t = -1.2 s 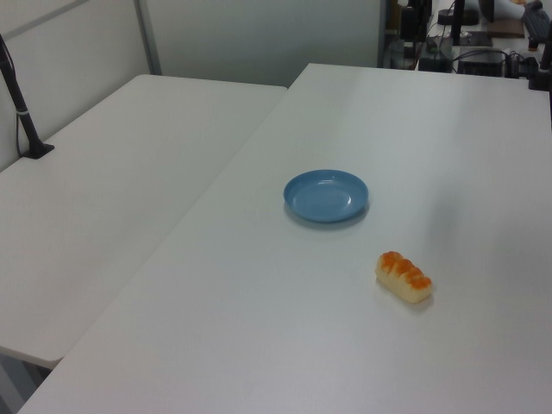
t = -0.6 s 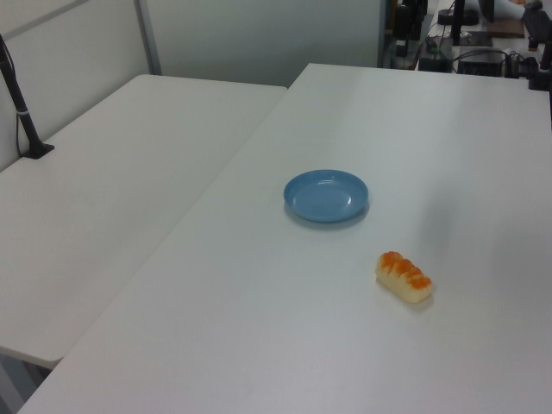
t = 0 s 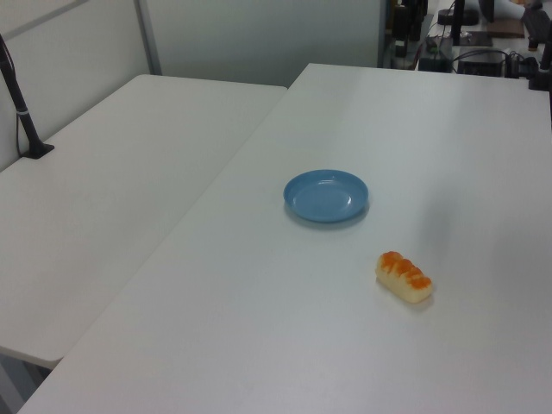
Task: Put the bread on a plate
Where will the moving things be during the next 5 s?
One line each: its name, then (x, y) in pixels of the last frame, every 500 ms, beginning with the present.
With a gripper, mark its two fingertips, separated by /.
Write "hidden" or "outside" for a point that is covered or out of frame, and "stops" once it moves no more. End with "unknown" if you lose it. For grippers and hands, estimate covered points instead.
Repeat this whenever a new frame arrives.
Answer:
gripper: (414, 41)/(401, 57) (417, 41)/(404, 58) (421, 36)/(407, 52) (423, 44)/(411, 61) (422, 59)/(407, 77) (420, 128)/(398, 149) (427, 199)/(403, 222) (428, 234)/(399, 257) (427, 262)/(399, 286) (418, 267)/(391, 290) (409, 280)/(396, 291)

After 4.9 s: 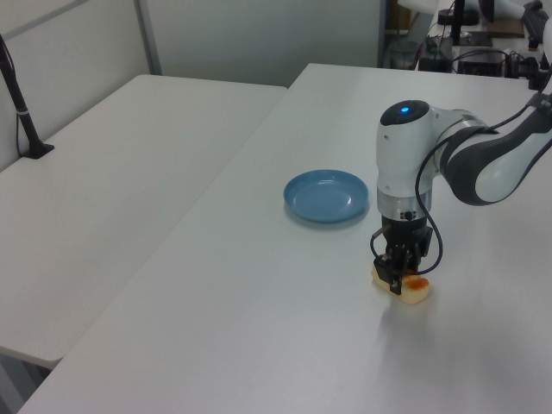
bread roll with orange top: (400, 279) (377, 240) (348, 184) (332, 161) (335, 159) (340, 167) (335, 182) (339, 192) stops
gripper: (411, 279)/(396, 292) (392, 262)/(380, 271) (355, 186)/(343, 192) (339, 163)/(326, 168) (349, 158)/(339, 164) (349, 168)/(340, 175) (345, 176)/(327, 188) (345, 151)/(319, 167) (395, 62)/(370, 80) (447, 0)/(433, 16) (415, 21)/(398, 37)

